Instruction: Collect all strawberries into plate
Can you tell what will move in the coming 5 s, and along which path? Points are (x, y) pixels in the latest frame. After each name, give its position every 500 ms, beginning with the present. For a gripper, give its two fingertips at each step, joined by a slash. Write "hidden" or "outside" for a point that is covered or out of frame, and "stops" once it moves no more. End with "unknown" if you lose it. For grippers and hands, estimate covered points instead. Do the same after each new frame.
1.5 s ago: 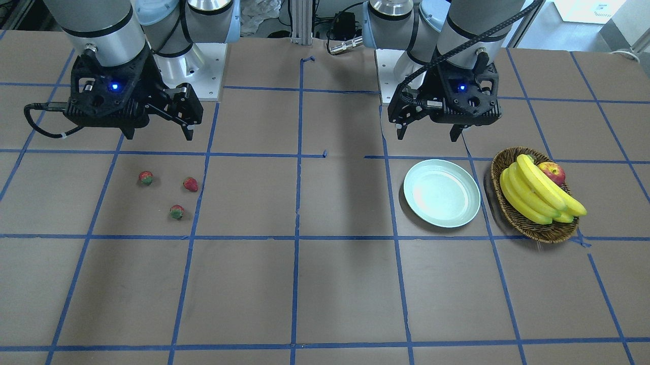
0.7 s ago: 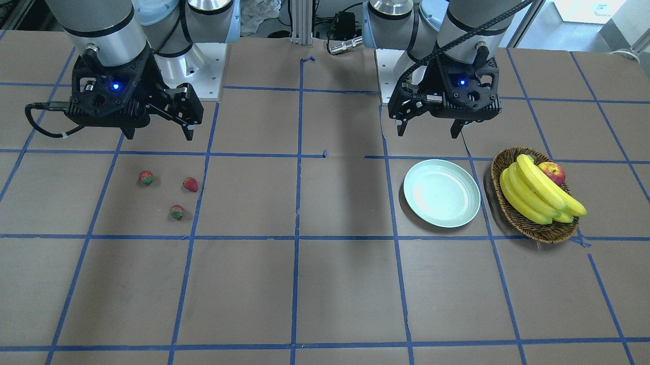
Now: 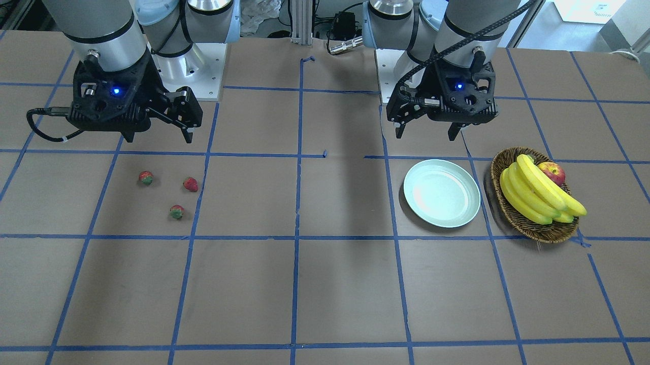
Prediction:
robot's right gripper: (187, 138)/(133, 138) (188, 139)/(134, 138) (186, 164)/(136, 162) (179, 202)/(136, 200) (191, 209)/(152, 207) (196, 215)/(160, 214) (196, 212)/(161, 213) (192, 211)/(166, 212) (184, 218)/(171, 218) (239, 222)/(226, 222) (310, 213)/(298, 213)

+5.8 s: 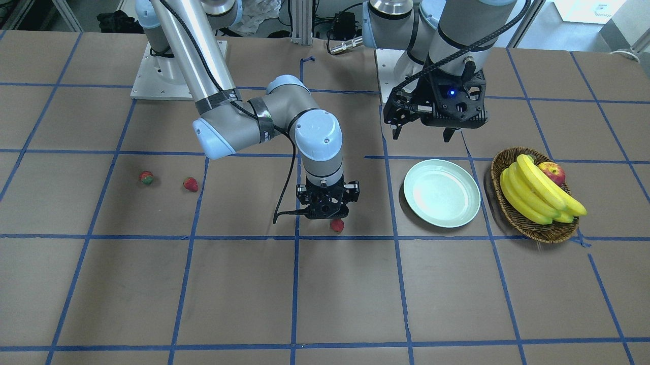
red strawberry: (337, 225) (339, 234) (340, 241) stops
red strawberry: (190, 185) (190, 185) (190, 185) (191, 185) (191, 185) (195, 186) (253, 193) (298, 195) (322, 189) (334, 187) (333, 187)
robot's right gripper: (343, 206)/(319, 207) (316, 204)/(280, 203) (245, 193)/(208, 192) (211, 187)/(176, 188) (207, 184)/(181, 185) (200, 188)/(188, 188) (246, 197)/(234, 198) (316, 192)/(303, 194) (328, 184)/(312, 186) (315, 178)/(280, 180) (246, 171)/(207, 173)

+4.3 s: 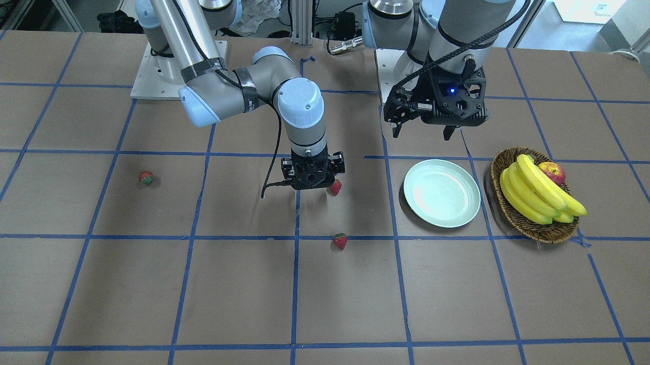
red strawberry: (146, 178) (146, 178) (146, 178) (146, 178) (146, 178) (146, 178) (146, 178) (146, 181) (190, 192) (232, 200) (263, 202)
robot's right gripper: (330, 179)/(300, 182) (278, 179)/(241, 179) (217, 170)/(177, 173) (169, 173)/(130, 177) (165, 173)/(129, 179) (163, 172)/(132, 177) (159, 175)/(134, 179) (152, 180)/(140, 182) (185, 194)/(172, 195) (267, 203)/(255, 202) (314, 201)/(302, 201)

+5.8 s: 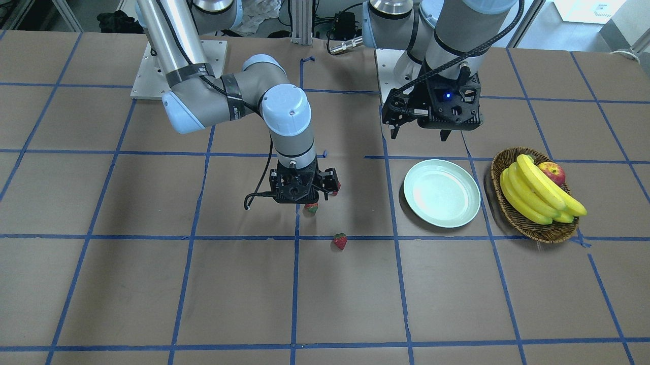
robot's left gripper: (440, 137)/(395, 136) (440, 139)/(395, 137) (438, 140)/(394, 139) (433, 149)/(388, 148) (405, 184)/(364, 186) (382, 220)/(345, 223) (361, 246)/(327, 248) (353, 243)/(326, 244) (354, 237)/(334, 237) (352, 240)/(334, 240) (349, 240)/(336, 240)
robot's right gripper: (323, 197)/(290, 197) (258, 175)/(217, 177) (205, 144)/(155, 146) (187, 143)/(134, 141) (178, 155)/(123, 150) (181, 155)/(127, 150) stops

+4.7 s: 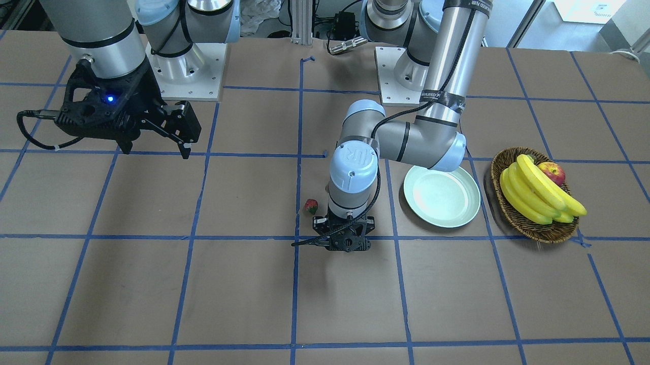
robot's left gripper: (350, 240)/(334, 241) (353, 236)/(340, 236) (395, 209)/(382, 208) (440, 190)/(428, 188) (448, 187)/(435, 186) (430, 196)/(394, 194) (370, 187)/(335, 188) (352, 185)/(321, 186) (349, 188)/(323, 190) (341, 189)/(330, 190) (361, 193)/(349, 194)

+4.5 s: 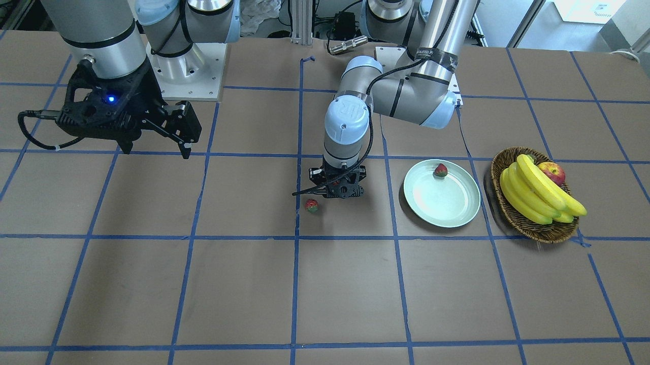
robot's left gripper: (341, 189)/(330, 190) (364, 193)/(352, 194) (410, 191)/(398, 190) (433, 191)/(421, 189) (433, 193)/(402, 191) (380, 199)/(343, 200) (339, 210)/(303, 214) (330, 207)/(297, 213) (329, 205)/(300, 211) (319, 208)/(307, 210) (333, 206)/(320, 207)

